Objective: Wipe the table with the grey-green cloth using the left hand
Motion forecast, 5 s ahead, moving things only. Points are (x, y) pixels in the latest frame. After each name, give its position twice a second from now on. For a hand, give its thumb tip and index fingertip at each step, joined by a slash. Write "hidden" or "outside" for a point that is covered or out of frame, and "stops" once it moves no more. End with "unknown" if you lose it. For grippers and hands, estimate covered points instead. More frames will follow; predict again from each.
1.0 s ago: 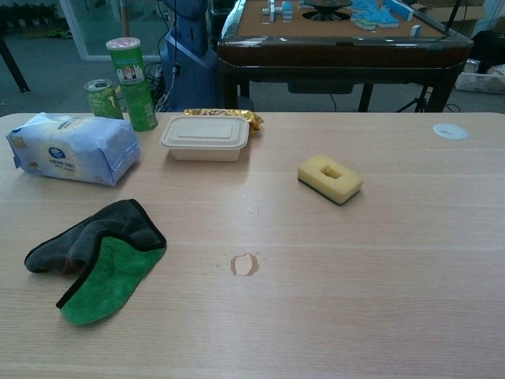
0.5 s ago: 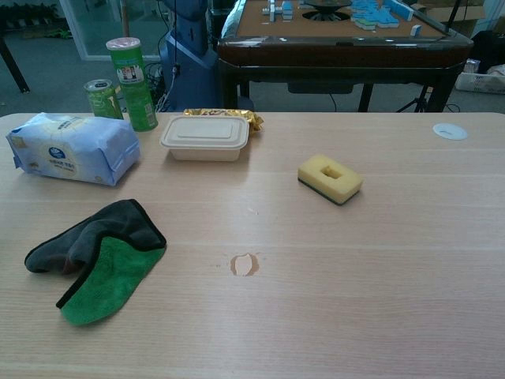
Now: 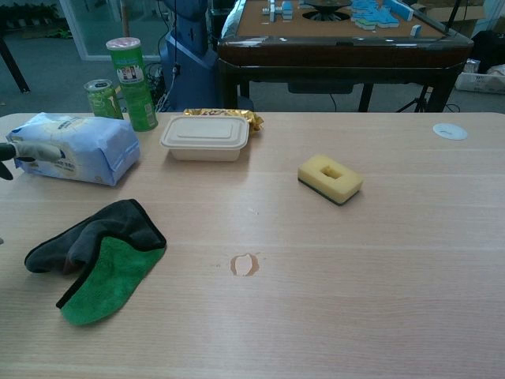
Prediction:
grey-green cloth: (101, 257) (101, 257) (99, 260) (95, 266) (108, 257) (162, 229) (224, 271) (225, 267) (205, 249) (213, 261) (210, 259)
left robot hand: (2, 241)/(60, 156) (79, 270)/(134, 195) (87, 272)/(135, 213) (99, 272)/(127, 233) (128, 256)/(139, 224) (177, 226)/(189, 192) (240, 270)/(255, 236) (241, 271)/(257, 240) (216, 253)/(235, 225) (222, 262)/(246, 237) (219, 259)/(243, 235)

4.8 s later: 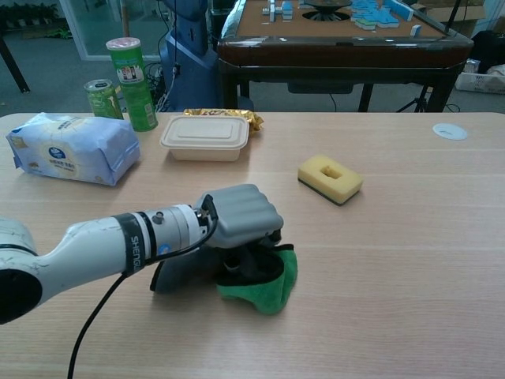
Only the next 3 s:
grey-green cloth: (229, 272) (183, 239) (157, 207) (158, 199) (161, 203) stops
left robot hand: (238, 272)/(262, 248) (192, 240)/(215, 215) (166, 206)/(182, 179) (165, 193)/(195, 144) (113, 181)/(149, 114) (40, 163)/(67, 89) outside

